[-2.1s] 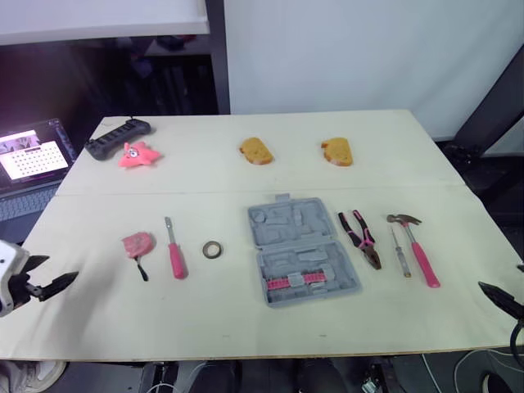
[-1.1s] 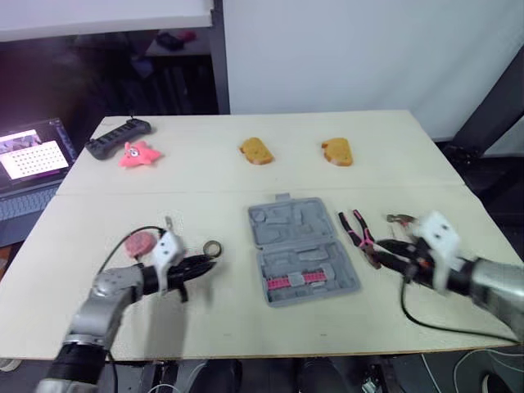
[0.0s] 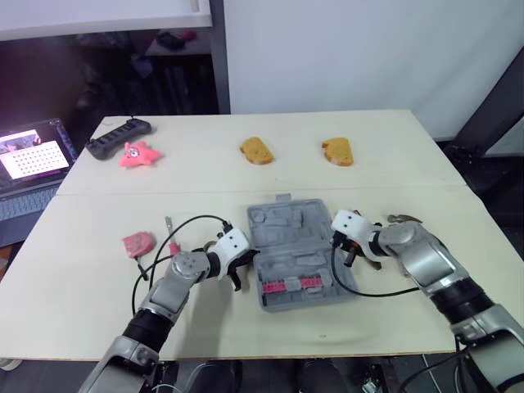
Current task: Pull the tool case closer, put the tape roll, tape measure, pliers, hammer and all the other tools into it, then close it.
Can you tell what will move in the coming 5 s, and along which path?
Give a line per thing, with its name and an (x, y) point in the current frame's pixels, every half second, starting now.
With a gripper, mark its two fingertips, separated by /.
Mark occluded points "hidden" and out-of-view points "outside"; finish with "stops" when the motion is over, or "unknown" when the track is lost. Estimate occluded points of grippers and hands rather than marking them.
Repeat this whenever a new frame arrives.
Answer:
grey plastic tool case: (298, 255) (281, 293) (273, 315) (275, 318) stops
left gripper: (257, 251)/(260, 253) (236, 282)/(240, 285) (225, 306)/(229, 309) (226, 310)/(229, 313) (229, 308)/(233, 311) (229, 305)/(233, 307) (189, 296)/(195, 301) (91, 267)/(103, 280) (106, 253)/(124, 274) (182, 236)/(187, 266) (211, 243)/(206, 275)
right gripper: (332, 238)/(331, 242) (323, 282)/(322, 286) (315, 299)/(314, 303) (316, 301)/(315, 305) (320, 303)/(319, 307) (327, 302)/(326, 306) (366, 293)/(361, 303) (446, 287)/(428, 311) (435, 263)/(412, 295) (345, 239)/(332, 279) (305, 237)/(298, 277)

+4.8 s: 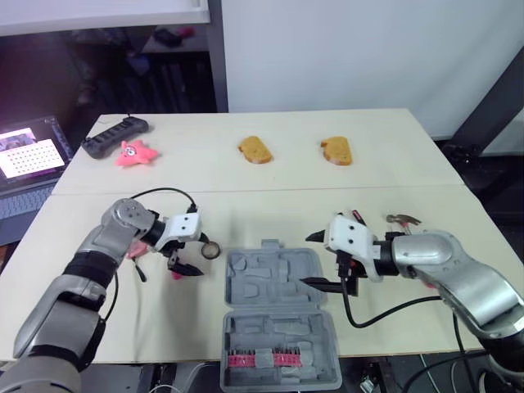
black tape roll: (212, 250) (212, 250) (212, 250) (219, 250) (224, 253) (230, 257) (236, 261) stops
left gripper: (210, 242)/(205, 274) (214, 245)/(207, 276) (216, 250)/(212, 270) (220, 249)/(221, 261) (225, 250)/(228, 261) (232, 254)/(233, 266) (238, 258)/(238, 272) (242, 248)/(237, 270) (244, 249)/(239, 269) (244, 253)/(242, 269) (233, 256)/(234, 269)
right gripper: (305, 239)/(299, 279) (305, 234)/(296, 273) (306, 233)/(297, 270) (306, 231)/(296, 269) (306, 232)/(296, 269) (307, 233)/(296, 270) (308, 234)/(296, 271) (308, 234)/(296, 271) (307, 234)/(296, 271) (307, 235)/(295, 271) (316, 237)/(303, 273)

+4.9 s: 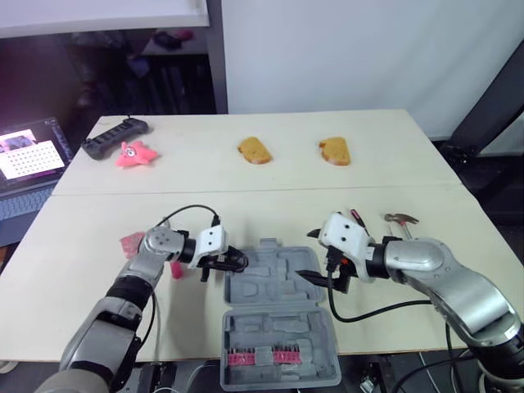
pink tape measure: (138, 245) (138, 245) (138, 245) (138, 245) (138, 245) (143, 242) (145, 243) (142, 247) (138, 280) (134, 310) (134, 310)
left gripper: (245, 256)/(244, 269) (188, 256)/(193, 272) (131, 256)/(143, 276) (84, 258)/(101, 281) (95, 265)/(118, 284) (116, 261)/(145, 266) (127, 258)/(151, 257) (135, 261)/(145, 261) (131, 296)/(137, 296) (116, 331)/(134, 332) (105, 320)/(132, 337)
right gripper: (306, 235)/(295, 271) (356, 246)/(338, 279) (406, 258)/(381, 288) (450, 268)/(420, 296) (418, 245)/(393, 278) (338, 232)/(325, 273) (303, 234)/(296, 280) stops

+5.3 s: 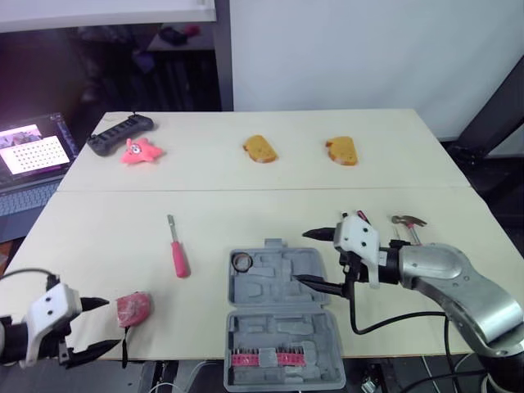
pink tape measure: (134, 310) (134, 310) (134, 310) (167, 296) (208, 277) (249, 259) (284, 252) (318, 246) (359, 296) (359, 306) (360, 306)
left gripper: (111, 302)/(122, 341) (138, 295)/(142, 332) (136, 294)/(142, 326) (169, 278)/(174, 311) (211, 259)/(215, 294) (252, 240)/(256, 278) (235, 250)/(237, 291) (218, 260)/(219, 304) (210, 278)/(208, 326) stops
right gripper: (301, 235)/(292, 276) (308, 233)/(295, 273) (313, 234)/(300, 273) (294, 240)/(284, 269) (269, 247)/(262, 265) (243, 254)/(241, 260) (283, 248)/(280, 252) (323, 242)/(320, 245) (362, 291)/(359, 295) (358, 298)/(355, 302) (357, 290)/(359, 313)

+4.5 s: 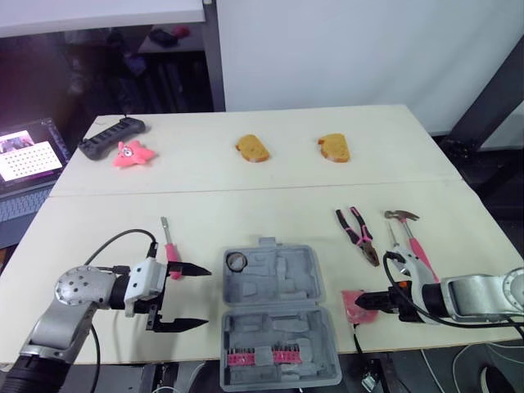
pink tape measure: (359, 306) (360, 306) (360, 306) (360, 306) (343, 274) (321, 254) (302, 257) (297, 262) stops
left gripper: (212, 273)/(209, 321) (212, 276)/(209, 323) (211, 278)/(210, 325) (213, 276)/(211, 324) (213, 275)/(212, 322) (213, 272)/(212, 318) (214, 268)/(214, 312) stops
right gripper: (358, 298)/(355, 302) (357, 290)/(359, 313) (357, 282)/(363, 324) (357, 290)/(363, 326) (340, 258)/(343, 292) (317, 239)/(320, 271) (298, 246)/(299, 271) (293, 250)/(295, 276) (292, 246)/(297, 277) (295, 244)/(299, 271) (295, 246)/(294, 256)

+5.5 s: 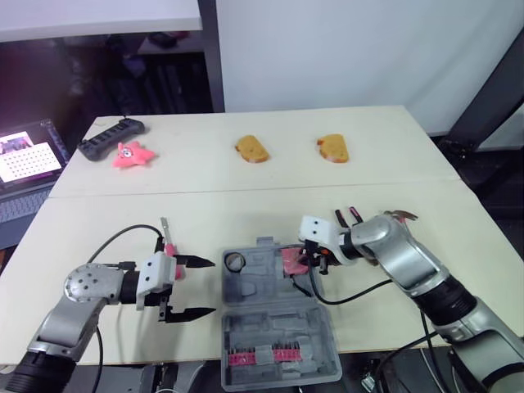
pink and black pliers: (360, 238) (360, 238) (360, 238) (360, 238) (360, 238) (360, 238) (360, 238) (360, 238) (358, 236) (329, 219) (287, 249)
left gripper: (216, 264)/(217, 309) (214, 266)/(215, 310) (187, 264)/(193, 304) (99, 264)/(117, 293) (109, 264)/(125, 293) (188, 265)/(193, 306) (219, 269)/(220, 315) (224, 269)/(230, 315) (226, 267)/(233, 313) (212, 253)/(220, 294) (193, 253)/(201, 291)
right gripper: (299, 251)/(297, 261) (303, 248)/(301, 258) (343, 237)/(335, 249) (461, 277)/(434, 300) (444, 273)/(416, 293) (389, 257)/(359, 265) (380, 251)/(355, 253) (375, 246)/(352, 250) (370, 245)/(357, 248) (346, 228)/(338, 234) (309, 253)/(306, 260)

